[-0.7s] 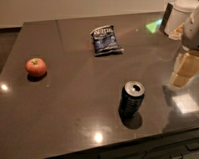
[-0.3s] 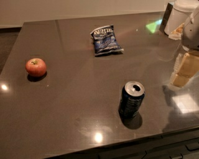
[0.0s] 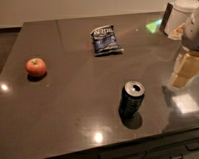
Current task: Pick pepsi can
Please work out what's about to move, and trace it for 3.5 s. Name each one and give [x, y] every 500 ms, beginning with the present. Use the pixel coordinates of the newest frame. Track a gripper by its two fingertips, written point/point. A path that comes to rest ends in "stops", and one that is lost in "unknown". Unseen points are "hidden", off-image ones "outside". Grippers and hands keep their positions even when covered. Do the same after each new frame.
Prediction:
dark blue Pepsi can: [132, 99] [132, 99] [132, 99] [132, 99] [132, 99] [131, 100] [132, 96] [134, 93]
robot gripper: [169, 37]/[173, 88] [157, 46]/[163, 100] [145, 55]/[153, 109] [135, 63]/[145, 116] [128, 68]/[139, 122] [124, 80]/[131, 114] [124, 81]/[128, 105] [125, 78]/[129, 101]

